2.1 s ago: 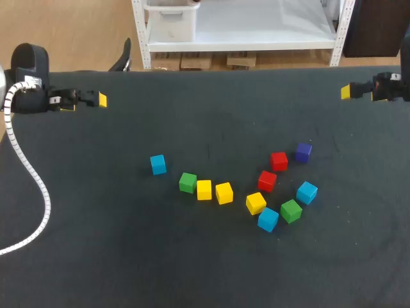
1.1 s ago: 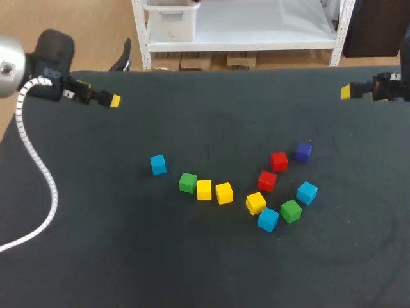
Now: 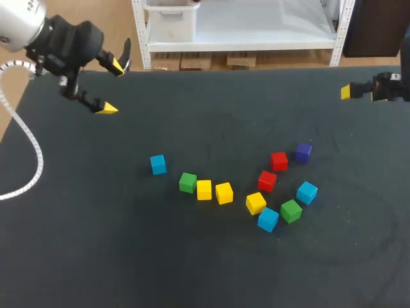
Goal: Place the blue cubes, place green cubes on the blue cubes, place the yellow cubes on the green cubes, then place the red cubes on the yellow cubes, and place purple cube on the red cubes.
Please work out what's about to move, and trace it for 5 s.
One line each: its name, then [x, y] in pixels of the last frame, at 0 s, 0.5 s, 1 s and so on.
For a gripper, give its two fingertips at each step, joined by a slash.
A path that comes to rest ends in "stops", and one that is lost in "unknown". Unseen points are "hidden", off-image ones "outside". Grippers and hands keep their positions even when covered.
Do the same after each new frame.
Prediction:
robot's left gripper: [121, 74]/[114, 108] [117, 95]/[102, 124] [118, 99]/[102, 128] [118, 101]/[104, 134] stops
robot's right gripper: [344, 96]/[373, 98] [344, 96]/[373, 98] [344, 96]/[373, 98] [344, 96]/[373, 98] [333, 104]/[361, 100] [340, 117]/[361, 100] [349, 112]/[364, 104] [338, 110]/[342, 92] [314, 125]/[303, 96] [314, 153]/[289, 118] [315, 149]/[282, 118]

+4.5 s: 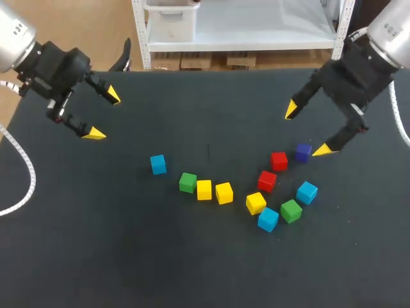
robot's right gripper: [314, 153]/[289, 118] [315, 149]/[282, 118] [308, 159]/[271, 131] [294, 189]/[255, 162] [287, 216]/[247, 190] [286, 241]/[248, 215] [289, 241]/[253, 216] [291, 234]/[256, 209] [290, 230]/[257, 206] [278, 222]/[260, 209] [273, 219]/[262, 210]

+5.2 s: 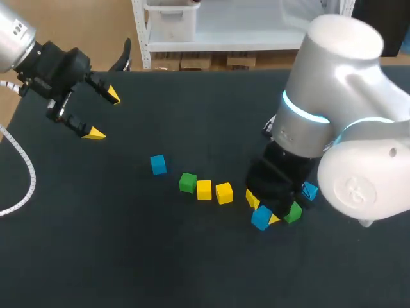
light blue cube: [262, 218] [267, 191] [251, 174] [236, 160] [232, 152] [230, 148] [229, 150] stops
robot's right gripper: [270, 219]/[259, 209] [275, 194]/[269, 182] [255, 175]/[252, 162] [243, 164]/[243, 153] [235, 155]/[234, 144] [236, 151]/[236, 141] [234, 155]/[233, 145] stops

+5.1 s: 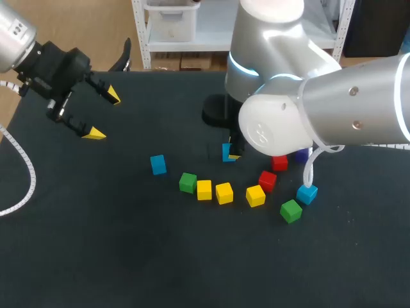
robot's right gripper: [234, 156]/[234, 146] [233, 156]/[233, 146] [233, 159]/[233, 144] [233, 158]/[232, 139] [229, 155]/[229, 136] [230, 158]/[229, 139] [229, 156]/[228, 135] [253, 148]/[248, 118] [300, 168]/[274, 137] [337, 189]/[299, 170] [325, 197]/[296, 182]

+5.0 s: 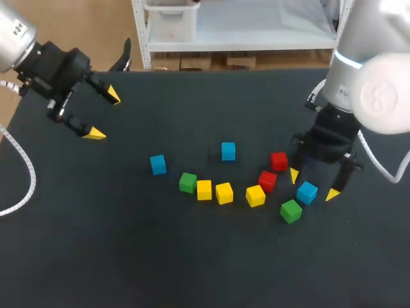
light blue cube: [307, 193] [307, 193] [307, 191] [307, 187] [288, 173] [263, 157] [255, 153] [251, 152] [248, 151] stops
robot's right gripper: [325, 197]/[296, 182] [319, 195]/[297, 183] [315, 193]/[300, 184] [314, 192]/[304, 183] [304, 171]/[299, 161] [268, 157]/[270, 147] [260, 153]/[260, 143] [256, 156]/[256, 146] [255, 155]/[254, 145] stops

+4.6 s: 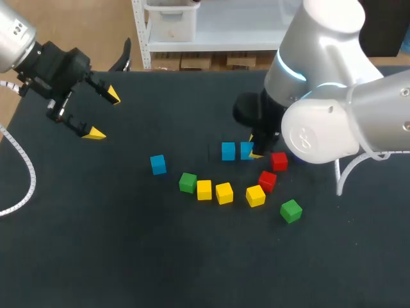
robot's left gripper: [117, 102]/[103, 135] [117, 102]/[103, 135] [117, 102]/[103, 135] [117, 102]/[103, 135] [117, 102]/[103, 135] [117, 102]/[103, 135] [117, 102]/[103, 135] [117, 102]/[103, 135] [117, 102]/[103, 135] [131, 127]/[123, 158] [134, 137]/[132, 169]
robot's right gripper: [254, 155]/[254, 145] [253, 156]/[252, 146] [254, 156]/[253, 146] [254, 156]/[254, 146] [255, 157]/[254, 144] [255, 159]/[255, 135] [282, 149]/[278, 118] [331, 151]/[329, 118] [338, 157]/[334, 123] stops

